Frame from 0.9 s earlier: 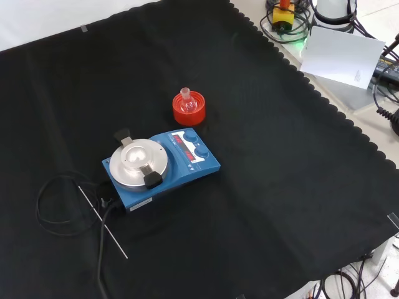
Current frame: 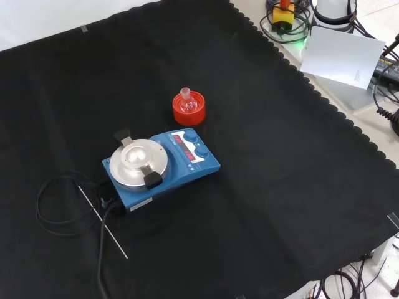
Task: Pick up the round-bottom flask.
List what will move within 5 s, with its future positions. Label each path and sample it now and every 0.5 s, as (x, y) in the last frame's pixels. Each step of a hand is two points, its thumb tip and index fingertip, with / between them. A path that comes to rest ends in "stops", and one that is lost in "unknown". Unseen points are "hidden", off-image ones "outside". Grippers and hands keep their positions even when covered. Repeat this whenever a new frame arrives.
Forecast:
white five-fingered robot hand: outside outside outside (186, 32)/(155, 27) (188, 60)/(156, 58) (188, 73)/(160, 71) (190, 85)/(163, 83) (193, 91)/(168, 90) (195, 94)/(171, 94) stops

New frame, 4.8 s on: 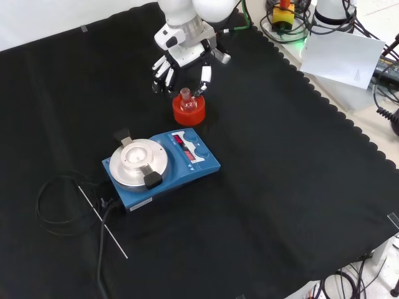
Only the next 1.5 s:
glass round-bottom flask: (188, 102) (185, 96) (183, 91) (181, 88)
white five-fingered robot hand: (194, 97)/(173, 97) (193, 92)/(172, 90) (191, 88)/(171, 83) (191, 85)/(171, 78)

